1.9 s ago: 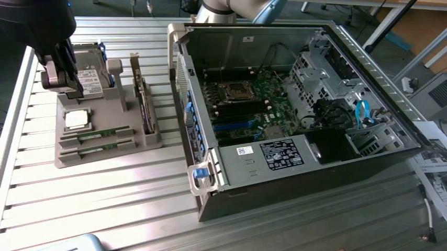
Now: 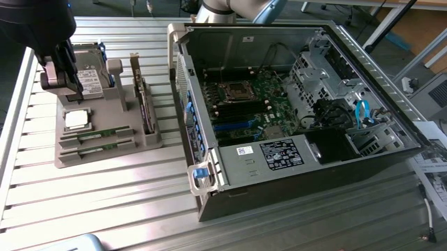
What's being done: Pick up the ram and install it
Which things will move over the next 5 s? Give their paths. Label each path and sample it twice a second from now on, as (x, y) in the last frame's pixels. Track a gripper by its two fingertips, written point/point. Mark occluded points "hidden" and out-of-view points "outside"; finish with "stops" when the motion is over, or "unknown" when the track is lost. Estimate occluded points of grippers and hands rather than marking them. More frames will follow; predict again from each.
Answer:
gripper: (76, 91)/(77, 98) (76, 91)/(77, 98) (77, 92)/(77, 99) (78, 94)/(78, 101) (78, 96)/(79, 103) (79, 97)/(79, 104) (79, 99)/(80, 105) (80, 100)/(80, 107) (80, 102)/(81, 108) stops

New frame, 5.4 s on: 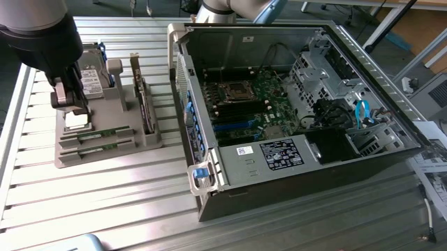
gripper: (82, 105)/(82, 112) (82, 107)/(83, 113) (83, 108)/(83, 115) (83, 109)/(83, 116) (83, 110)/(84, 117) (84, 112)/(84, 119) (84, 114)/(85, 120) (85, 115)/(85, 122) (85, 116)/(86, 123) stops

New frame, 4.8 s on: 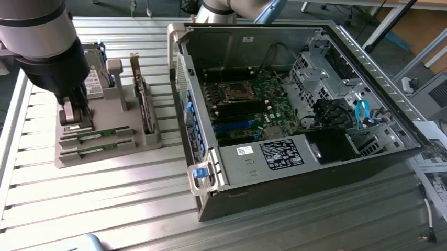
gripper: (86, 119)/(87, 125) (87, 121)/(87, 127) (87, 122)/(88, 129) (88, 124)/(89, 130) (88, 124)/(89, 131) (88, 124)/(89, 131) (90, 124)/(90, 131) (92, 124)/(93, 130) stops

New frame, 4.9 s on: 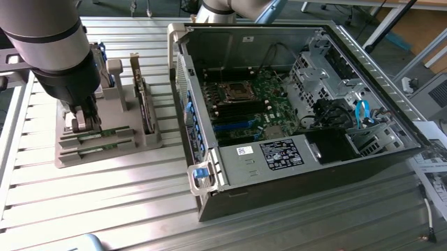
gripper: (95, 125)/(96, 132) (95, 127)/(96, 134) (96, 130)/(97, 136) (97, 132)/(97, 139) (97, 132)/(97, 139) (97, 133)/(98, 140) (98, 135)/(99, 142) (98, 136)/(99, 143) (99, 138)/(100, 145) stops

